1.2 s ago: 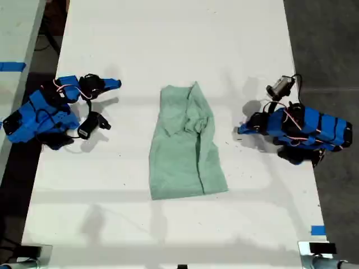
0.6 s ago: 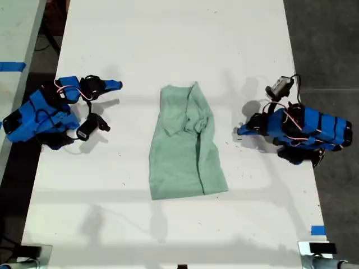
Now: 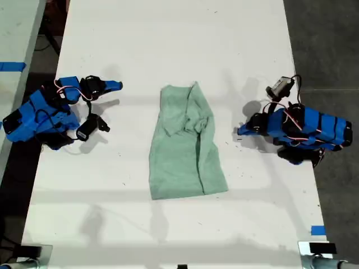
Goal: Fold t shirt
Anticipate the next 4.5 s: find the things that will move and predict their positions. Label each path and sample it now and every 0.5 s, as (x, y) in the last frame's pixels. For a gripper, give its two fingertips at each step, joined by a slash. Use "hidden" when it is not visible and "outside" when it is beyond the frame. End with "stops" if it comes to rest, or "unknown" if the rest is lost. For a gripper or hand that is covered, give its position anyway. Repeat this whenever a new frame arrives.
robot's left gripper: (122, 87)/(122, 87) (127, 90)/(127, 90) (132, 116)/(132, 116) (153, 177)/(169, 175) (154, 178)/(156, 178) (160, 171)/(161, 171) (191, 173)/(202, 180) (168, 131)/(170, 131) (130, 96)/(130, 96) (122, 93)/(122, 93)

